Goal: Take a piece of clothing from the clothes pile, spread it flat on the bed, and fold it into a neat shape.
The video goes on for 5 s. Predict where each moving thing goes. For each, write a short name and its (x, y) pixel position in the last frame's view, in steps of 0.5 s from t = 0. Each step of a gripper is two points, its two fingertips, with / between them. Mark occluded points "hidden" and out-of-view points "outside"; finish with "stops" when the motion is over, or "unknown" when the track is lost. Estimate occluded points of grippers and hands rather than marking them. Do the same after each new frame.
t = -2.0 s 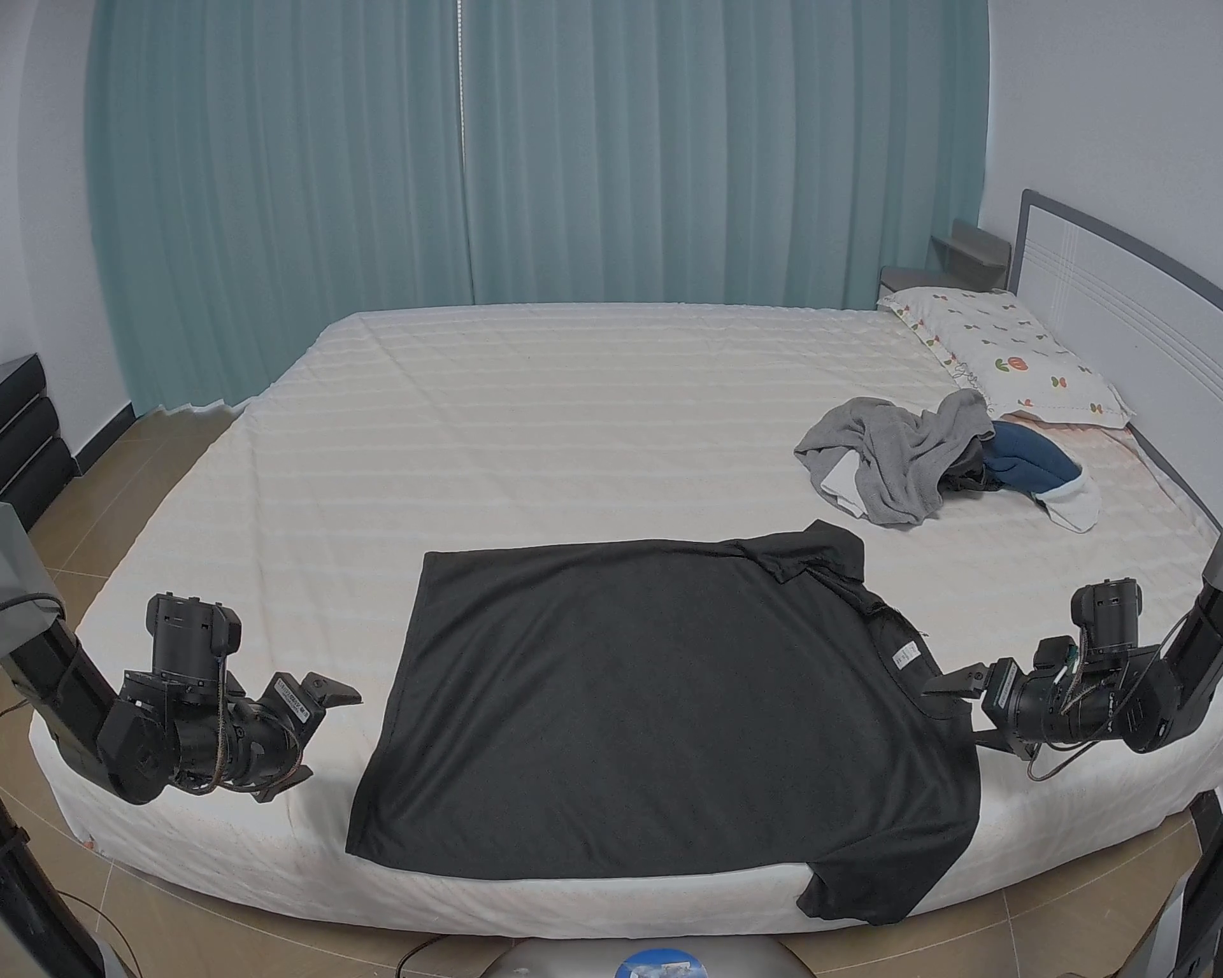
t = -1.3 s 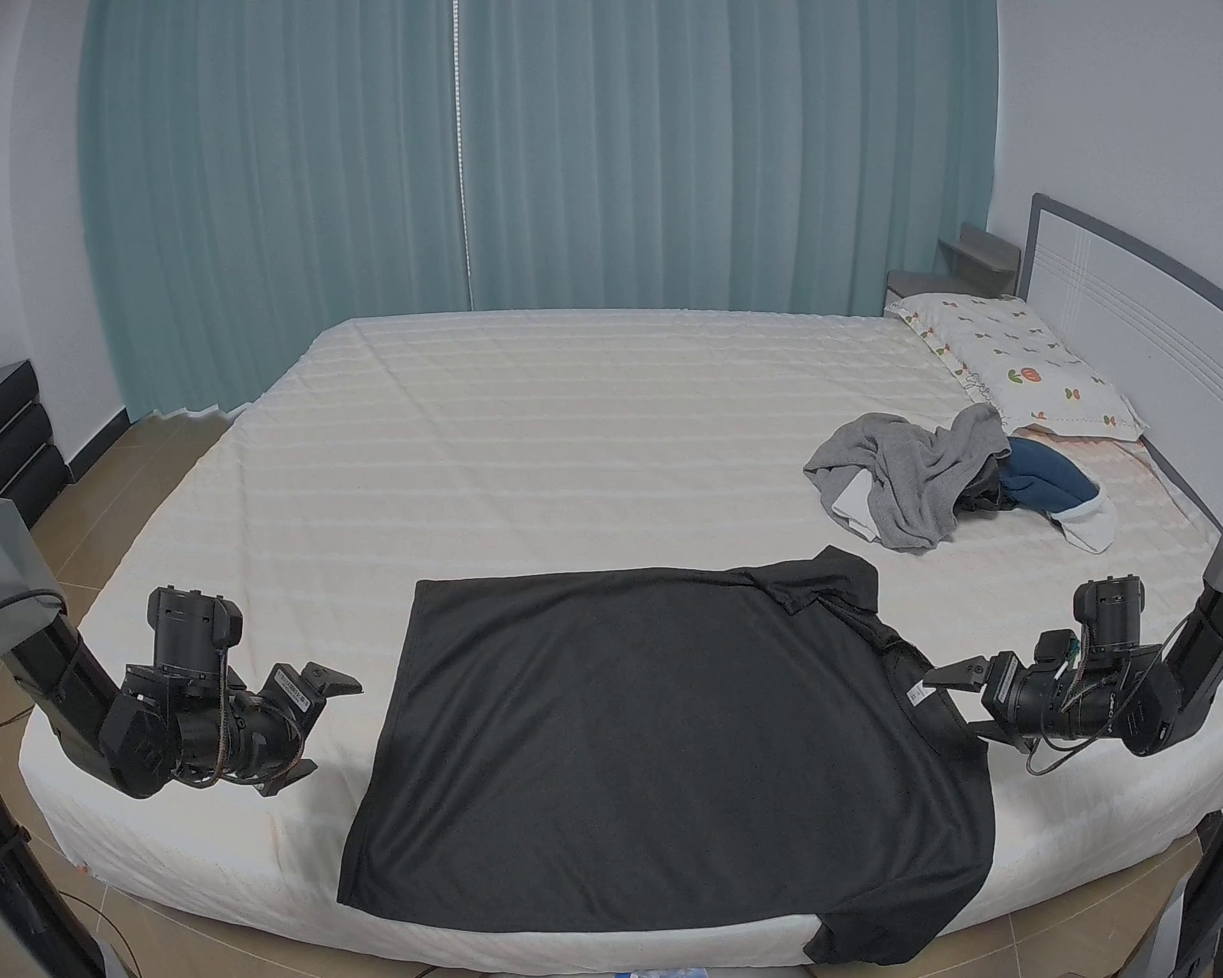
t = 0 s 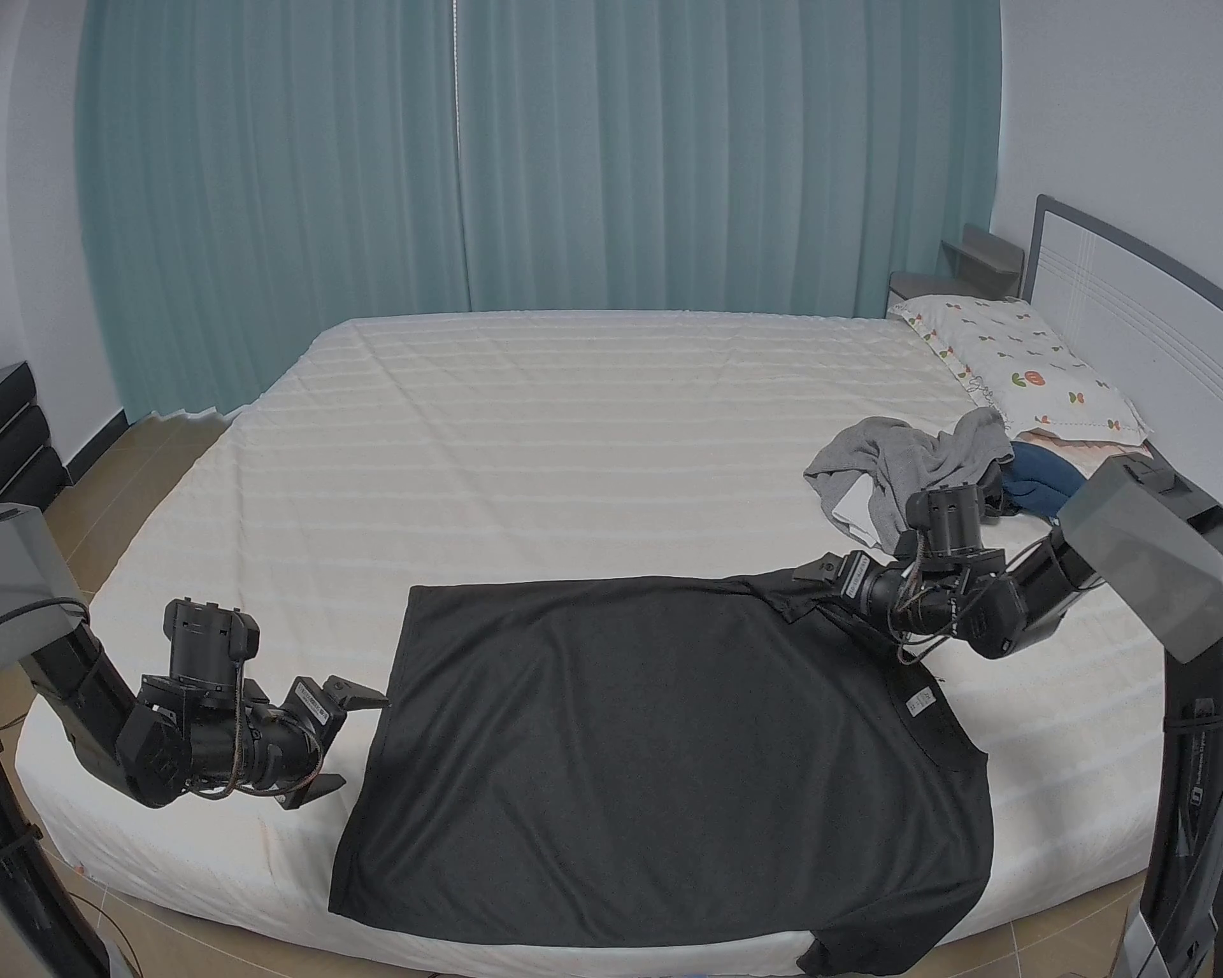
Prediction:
robot's right gripper: (795, 565)/(852, 606) (768, 556)/(824, 596) (768, 500)/(816, 546) (812, 440)/(856, 483) (809, 496)/(856, 540) (762, 538)/(813, 583) (817, 529)/(862, 575) (853, 521)/(894, 568) (836, 534)/(890, 563) (851, 552)/(858, 555) (862, 546)/(873, 552)

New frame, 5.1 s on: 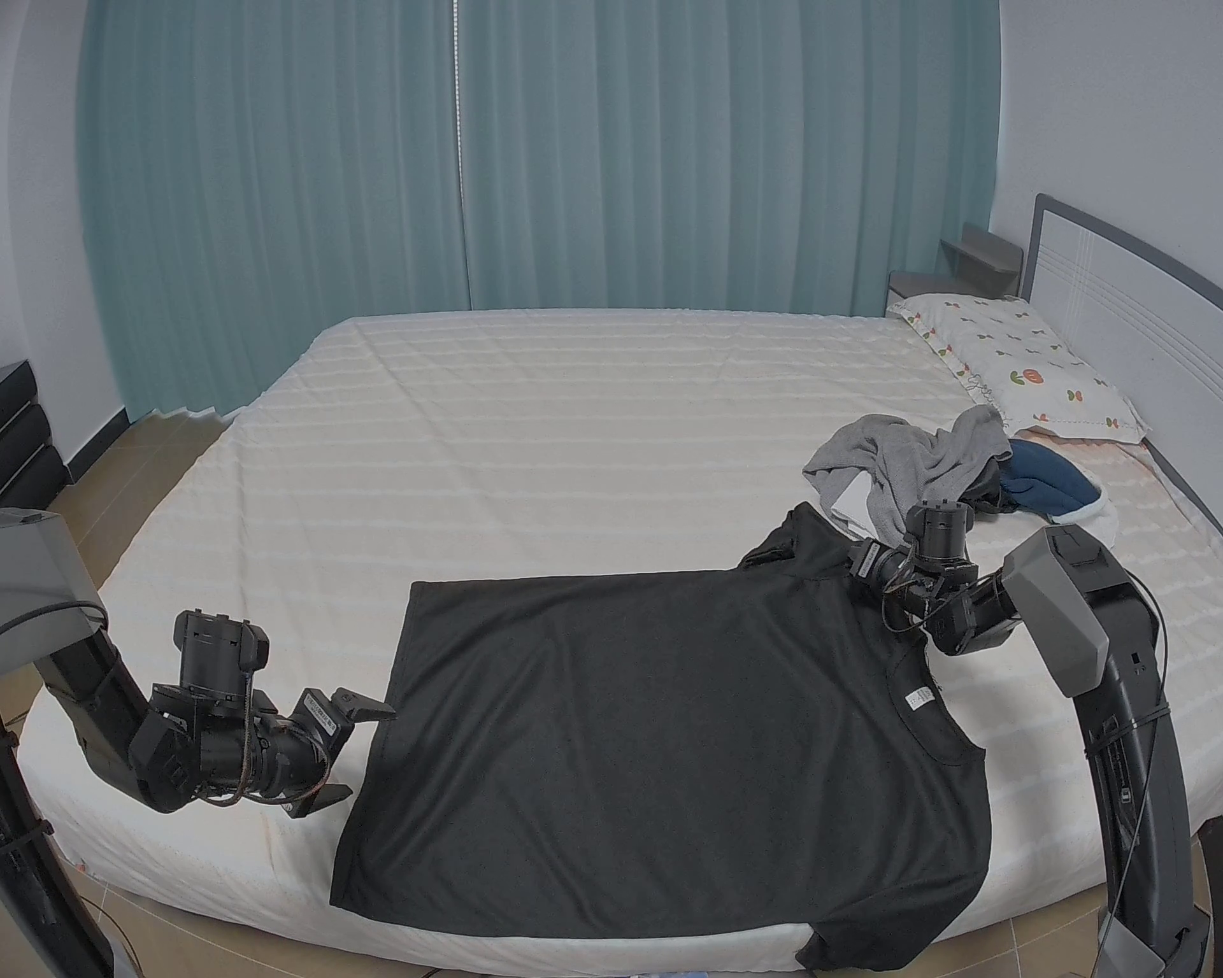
robot's left gripper: (350, 789)/(393, 716) (358, 733)/(398, 659) (383, 600)/(421, 530) (403, 596)/(445, 540) (415, 604)/(451, 559) (405, 562)/(407, 559) (391, 566)/(394, 563) (385, 565)/(387, 562) stops
robot's right gripper: (852, 541)/(883, 557) (847, 533)/(897, 567) (851, 527)/(902, 562) (856, 522)/(906, 557) (869, 529)/(917, 565) (859, 529)/(908, 564) (835, 528)/(885, 561) (860, 530)/(863, 532) (857, 524)/(884, 543) (837, 528)/(886, 561) (861, 534)/(864, 535)

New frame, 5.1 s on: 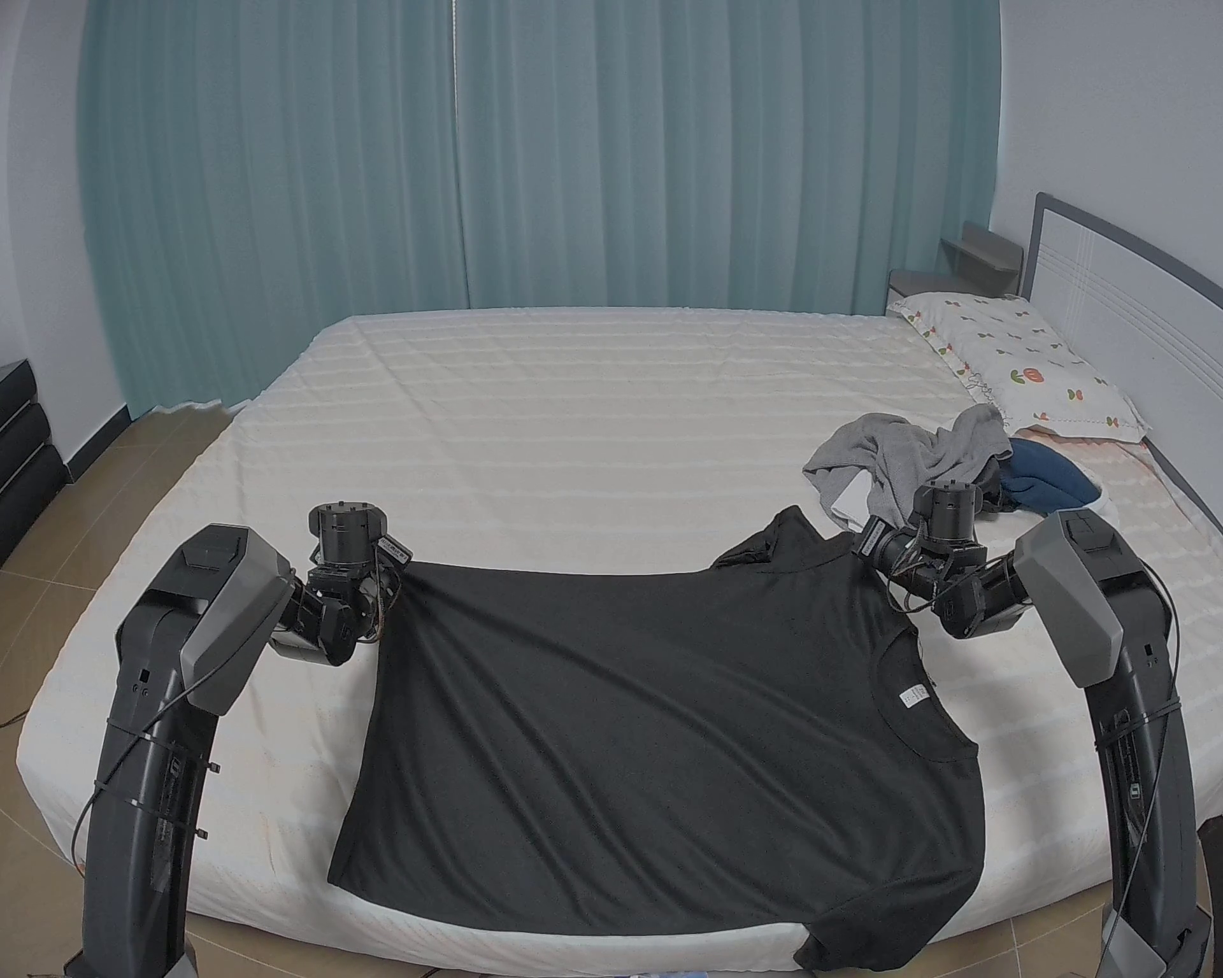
black T-shirt: (671, 745) (667, 728) (667, 728) (667, 733) (667, 733) (667, 733) (665, 703) (663, 676) stops
robot's left gripper: (380, 561)/(382, 558) (381, 550)/(383, 547) (382, 558)/(390, 547) (367, 587)/(406, 532) (352, 597)/(391, 538) (325, 671)/(368, 604) (324, 777)/(363, 704) (329, 800)/(377, 739) (339, 801)/(392, 745) (358, 793)/(361, 790) (345, 816)/(348, 813)
robot's right gripper: (866, 527)/(868, 529) (881, 501)/(884, 503) (874, 512)/(877, 514) (852, 514)/(900, 548) (879, 560)/(930, 597) (930, 616)/(973, 662) (940, 702)/(973, 753) (938, 710)/(971, 761) stops

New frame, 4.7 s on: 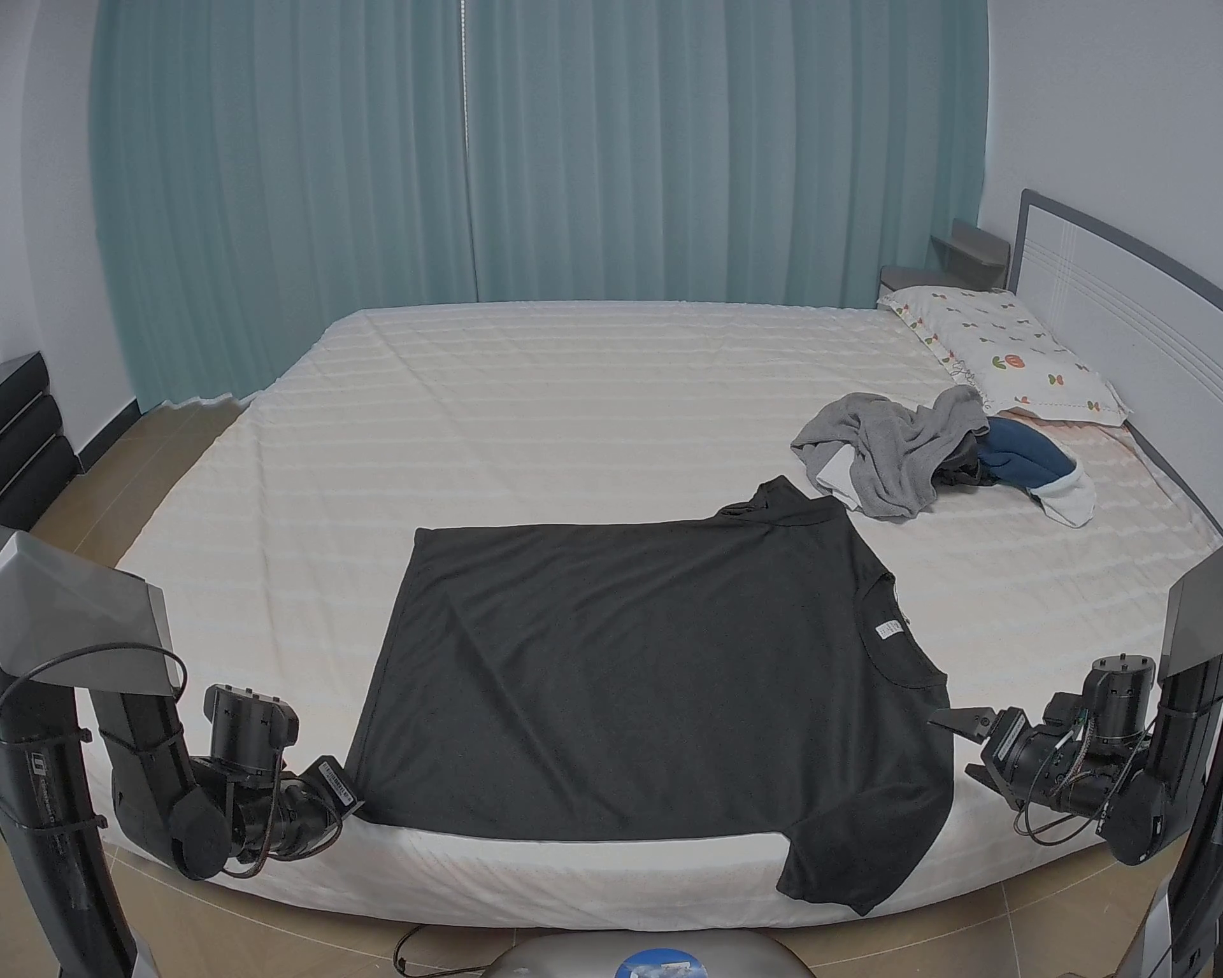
robot's left gripper: (350, 805)/(353, 802) (343, 818)/(347, 815) (322, 831)/(371, 792) (332, 802)/(391, 768) (342, 793)/(404, 771) (349, 807)/(405, 790) (368, 806)/(371, 805) (348, 780)/(351, 778) stops
robot's right gripper: (938, 710)/(971, 760) (937, 713)/(970, 763) (934, 718)/(969, 768) (929, 722)/(964, 771) (924, 729)/(960, 777) (923, 729)/(959, 777) (923, 734)/(961, 781) (923, 746)/(964, 787) (922, 741)/(953, 773) (936, 715)/(938, 717) (941, 686)/(950, 697)

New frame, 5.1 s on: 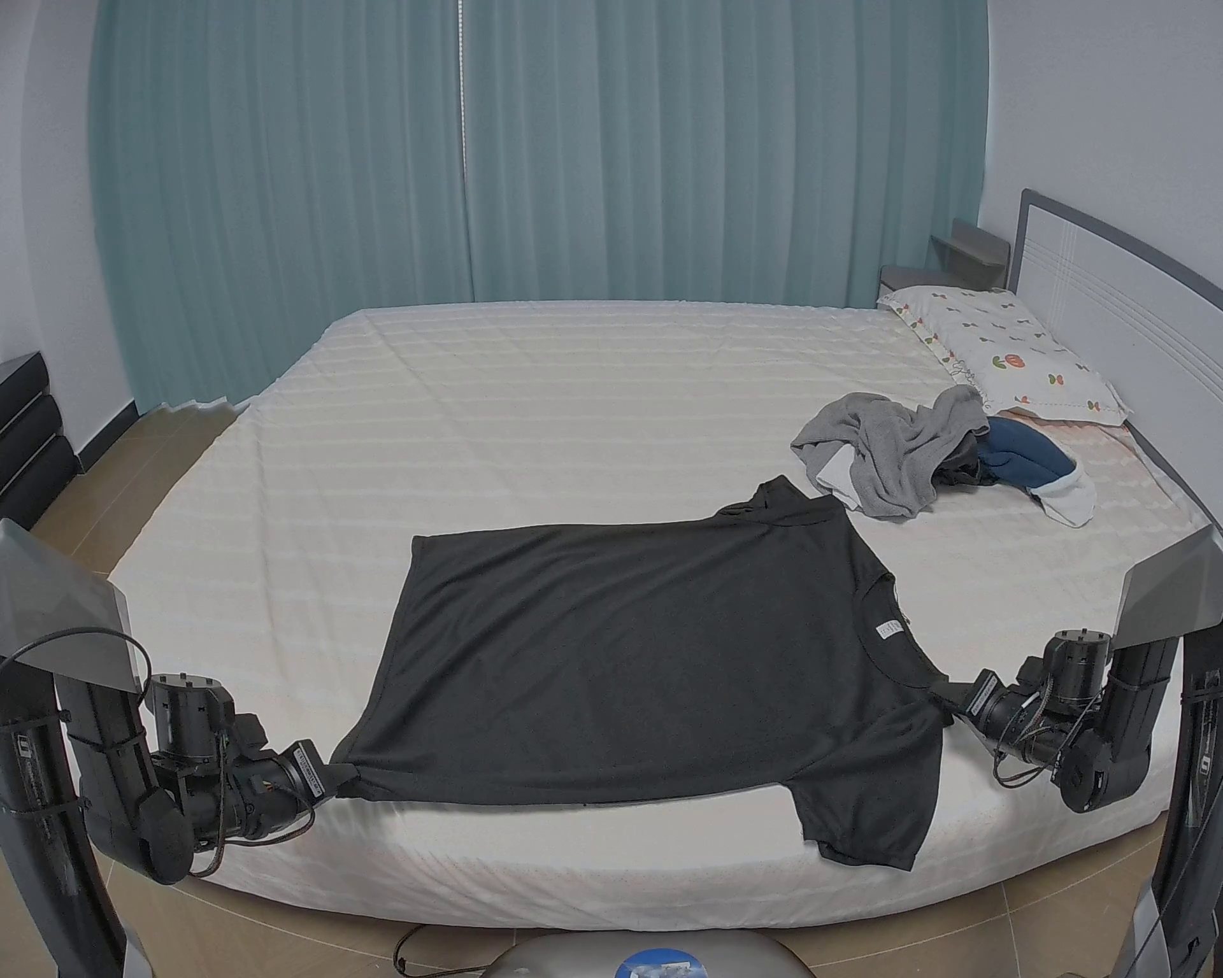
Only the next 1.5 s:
robot's right gripper: (935, 674)/(957, 701) (923, 731)/(963, 760) (895, 765)/(937, 789) (925, 771)/(930, 774)

